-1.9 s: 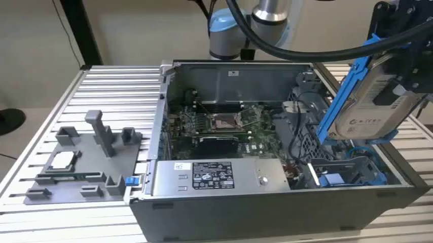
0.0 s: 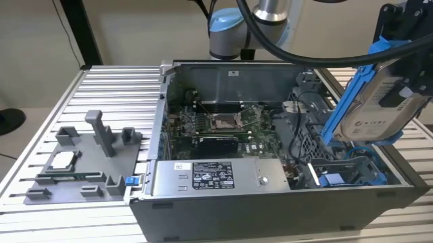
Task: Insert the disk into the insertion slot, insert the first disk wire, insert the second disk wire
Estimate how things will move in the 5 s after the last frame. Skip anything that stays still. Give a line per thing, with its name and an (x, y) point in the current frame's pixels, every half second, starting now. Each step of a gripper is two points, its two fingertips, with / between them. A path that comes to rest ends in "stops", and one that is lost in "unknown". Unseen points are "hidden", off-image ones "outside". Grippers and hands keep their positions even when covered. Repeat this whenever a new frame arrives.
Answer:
hard disk in blue caddy: (384, 96) (385, 98) (387, 99) (388, 100) (387, 101) (387, 101) (386, 102) (386, 103) (386, 103) (383, 107) (380, 111)
gripper: (381, 100)/(381, 100) (382, 101)/(382, 101) (383, 103)/(383, 103) (384, 104)/(384, 104) (384, 104)/(384, 104) (383, 105)/(383, 105) (382, 106)/(382, 106) (382, 106)/(382, 106) (382, 106)/(382, 106) (380, 108)/(380, 108) (378, 112)/(378, 112)

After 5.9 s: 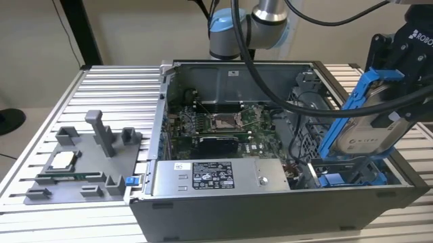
hard disk in blue caddy: (375, 118) (372, 122) (370, 127) (367, 131) (365, 135) (364, 138) (362, 142) (360, 146) (358, 148) (356, 151) (355, 153)
gripper: (372, 120)/(372, 120) (371, 123)/(371, 123) (368, 127)/(368, 127) (366, 131)/(366, 131) (365, 134)/(365, 134) (363, 137)/(363, 137) (361, 140)/(361, 140) (358, 144)/(358, 144) (355, 147)/(355, 147) (353, 151)/(353, 151) (353, 151)/(353, 151)

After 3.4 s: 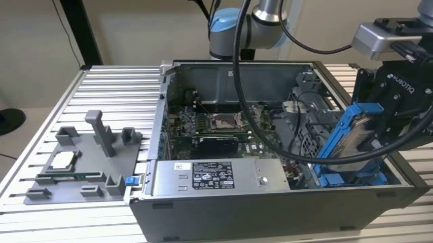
hard disk in blue caddy: (360, 145) (358, 148) (357, 150) (355, 153) (353, 156) (351, 160) (349, 163) (345, 169) (336, 184) stops
gripper: (359, 143)/(359, 143) (356, 147)/(356, 147) (353, 150)/(353, 150) (353, 151)/(353, 151) (353, 151)/(353, 151) (351, 153)/(351, 153) (349, 155)/(349, 155) (340, 131)/(369, 172) (340, 131)/(369, 172) (342, 129)/(371, 170) (345, 124)/(375, 165)

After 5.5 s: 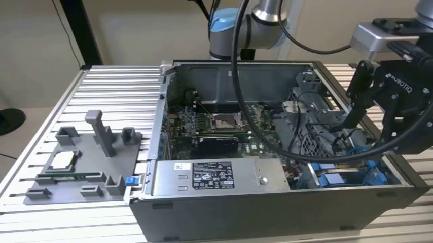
gripper: (347, 118)/(379, 159) (343, 113)/(373, 152) (341, 110)/(370, 148) (341, 110)/(370, 148) (341, 110)/(370, 148) (340, 109)/(369, 147) (337, 108)/(365, 145) (334, 109)/(364, 146) (328, 110)/(357, 146) (326, 109)/(355, 145) (325, 109)/(355, 143)

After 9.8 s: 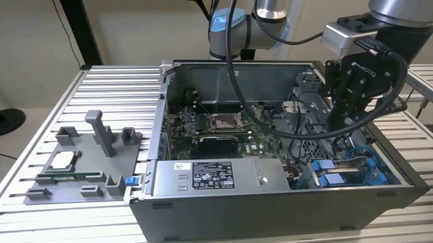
black disk wire: (319, 125) (319, 125) (319, 125) (319, 126) (319, 126) (319, 126) (318, 126) (319, 126) (323, 127) (327, 127) (330, 128)
gripper: (323, 104)/(357, 137) (322, 104)/(356, 137) (322, 106)/(356, 138) (322, 107)/(355, 139) (334, 127)/(334, 127) (334, 127)/(334, 127) (334, 127)/(334, 127) (334, 127)/(334, 127) (338, 128)/(338, 128) (344, 131)/(344, 131) (348, 133)/(348, 133)

